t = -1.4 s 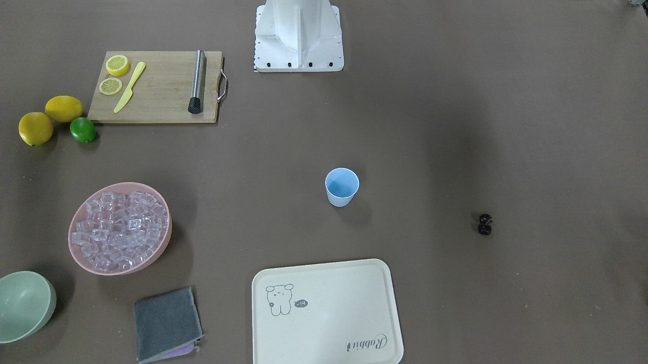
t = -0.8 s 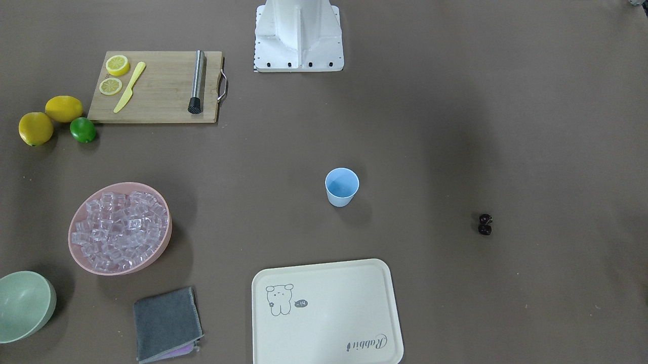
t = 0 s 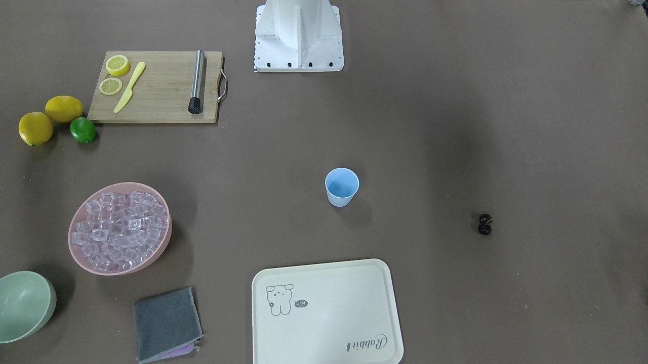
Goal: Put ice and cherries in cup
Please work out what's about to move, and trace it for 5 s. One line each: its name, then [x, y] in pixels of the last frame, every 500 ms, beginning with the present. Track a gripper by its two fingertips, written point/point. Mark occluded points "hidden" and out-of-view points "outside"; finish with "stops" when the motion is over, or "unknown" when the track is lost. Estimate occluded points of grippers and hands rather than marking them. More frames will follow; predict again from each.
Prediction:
clear ice cube: [129, 227] [129, 227] [129, 227] [129, 227] [129, 227] [129, 227] [129, 227] [129, 227] [129, 227] [190, 214] [258, 200]
robot's right gripper: outside [2, 197]/outside [124, 207]/[78, 226] [152, 212]/[110, 230] [144, 220]/[104, 238] [145, 223]/[107, 240] [146, 224]/[114, 238] [139, 229]/[124, 236] [136, 232]/[127, 236] [145, 231]/[134, 236] [244, 213]/[233, 217]

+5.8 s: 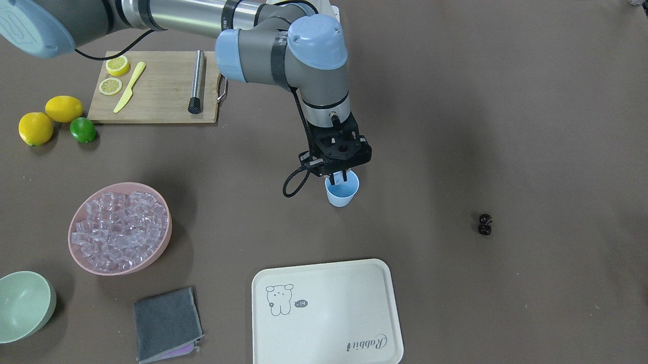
clear ice cube: [133, 243] [133, 243] [133, 243] [133, 243] [133, 243] [133, 243] [133, 243] [133, 243] [133, 243] [155, 236] [189, 226]
robot's right gripper: [354, 185]/[345, 188] [351, 189]/[341, 192] [346, 184]/[308, 196] [225, 203]/[181, 220] [163, 225]/[121, 251] [151, 242]/[113, 271] [153, 236]/[117, 264] [150, 235]/[116, 261] [148, 237]/[119, 259] [141, 246]/[132, 253] [147, 241]/[136, 249]

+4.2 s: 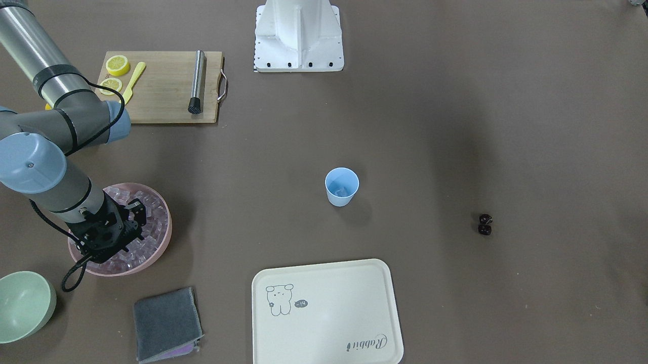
clear ice cube: [133, 243] [167, 233] [201, 222] [237, 212] [280, 200] [322, 188] [346, 183] [346, 188] stops
robot's left gripper: outside outside outside outside outside outside outside outside outside/[617, 218] [555, 236]/[515, 229] [532, 238]/[495, 231]
robot's right gripper: [145, 241]/[125, 257] [140, 246]/[130, 254] [175, 231]/[163, 238] [300, 193]/[288, 198] [355, 177]/[344, 181] [354, 185]/[344, 189] [356, 183]/[346, 187] [369, 174]/[340, 188] [315, 192]/[272, 212] [90, 189]/[40, 220] outside

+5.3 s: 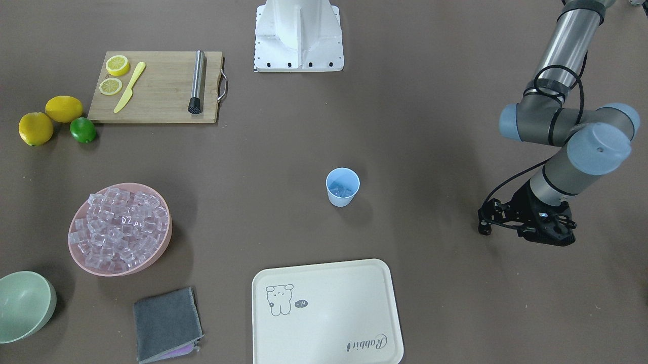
pair of dark cherries: [485, 224] [485, 224] [485, 224] [473, 222] [439, 213] [391, 196] [349, 183] [345, 186] stops
robot's left gripper: [518, 234]/[482, 228] [500, 226]/[474, 221] [490, 223]/[480, 222] [476, 218]/[467, 217] [420, 209]/[411, 208] [370, 188]/[362, 187] [352, 176]/[343, 175] [357, 173]/[337, 170] [417, 183]/[382, 178] [582, 193]/[546, 187] outside

